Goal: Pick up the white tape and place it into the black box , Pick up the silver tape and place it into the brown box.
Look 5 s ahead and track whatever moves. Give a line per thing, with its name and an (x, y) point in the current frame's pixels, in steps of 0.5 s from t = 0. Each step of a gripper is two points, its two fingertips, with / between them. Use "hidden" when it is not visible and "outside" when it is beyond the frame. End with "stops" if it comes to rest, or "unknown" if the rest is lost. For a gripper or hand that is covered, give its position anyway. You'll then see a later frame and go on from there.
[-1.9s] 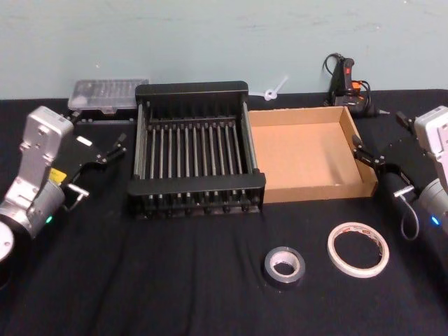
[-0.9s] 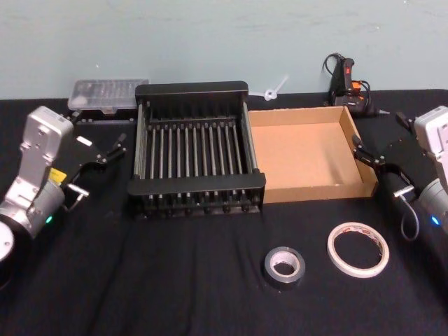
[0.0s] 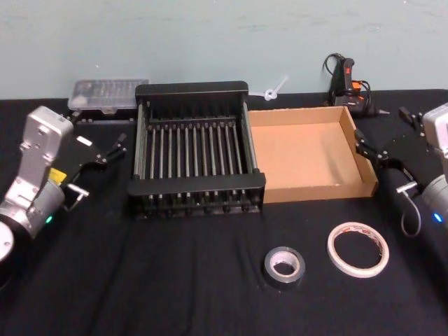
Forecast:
robot's right gripper: (358, 130)/(400, 110) (363, 137)/(404, 118) (372, 158)/(411, 135) (373, 194)/(409, 172) (366, 225)/(400, 204) (359, 237)/(391, 216) (355, 238)/(386, 217) (353, 239)/(385, 219) stops

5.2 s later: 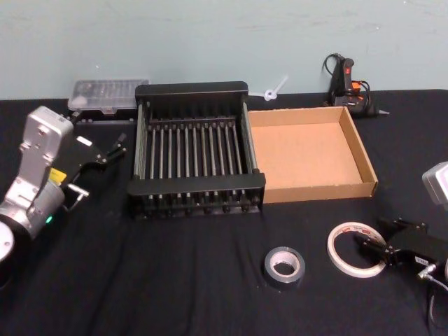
white tape roll: (358, 250) (358, 250) (358, 248) (356, 237) (346, 209) (329, 185) (305, 167) (282, 154) (259, 145) (235, 141) (221, 139)
robot's right gripper: (359, 235)/(380, 222) (368, 231)/(374, 227) (370, 231)/(374, 228) (369, 222)/(373, 219) (360, 190)/(364, 188) (342, 167)/(346, 164) (318, 147)/(322, 144) (294, 134)/(297, 131) (271, 124)/(275, 121) (243, 122)/(246, 119) (227, 115)/(231, 112)

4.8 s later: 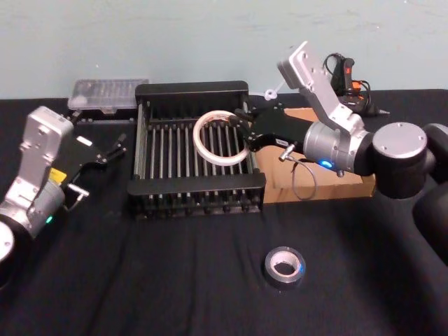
white tape roll: (222, 138) (220, 141) (217, 145) (217, 161) (216, 169) stops
robot's right gripper: (232, 117)/(235, 114) (226, 113)/(229, 110) (226, 113)/(229, 110) (219, 118)/(233, 104) (213, 123)/(239, 99) (217, 118)/(246, 94) (245, 112)/(276, 89) (281, 149)/(312, 125) (285, 207)/(313, 180) (284, 237)/(309, 207) (285, 253)/(308, 222)

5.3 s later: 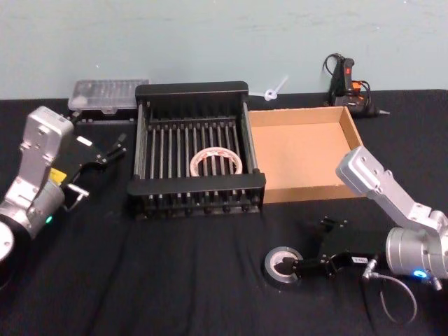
silver tape roll: (284, 268) (284, 268) (284, 268) (284, 268) (284, 268) (285, 267) (287, 257) (291, 245) (294, 233) (308, 185) (319, 152)
robot's right gripper: (284, 260)/(307, 228) (281, 262)/(304, 231) (280, 261)/(303, 231) (280, 263)/(302, 231) (280, 263)/(302, 232) (282, 257)/(298, 236) (290, 250)/(294, 243) (290, 249)/(294, 244) (295, 221)/(300, 216) (312, 167)/(318, 163) (326, 138)/(332, 135)

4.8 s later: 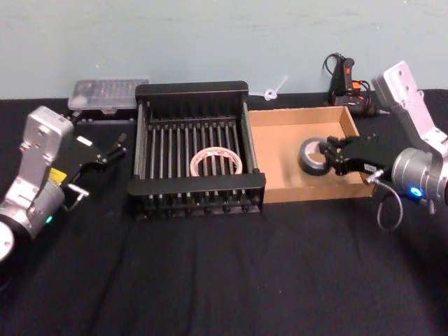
silver tape roll: (317, 156) (322, 146) (323, 144) (350, 165) stops
robot's right gripper: (321, 147)/(327, 143) (328, 135)/(334, 132) (328, 134)/(334, 131) (322, 136)/(337, 129) (315, 140)/(344, 126) (313, 141)/(346, 125) (321, 126)/(357, 111) (341, 118)/(383, 104) (342, 141)/(385, 128) stops

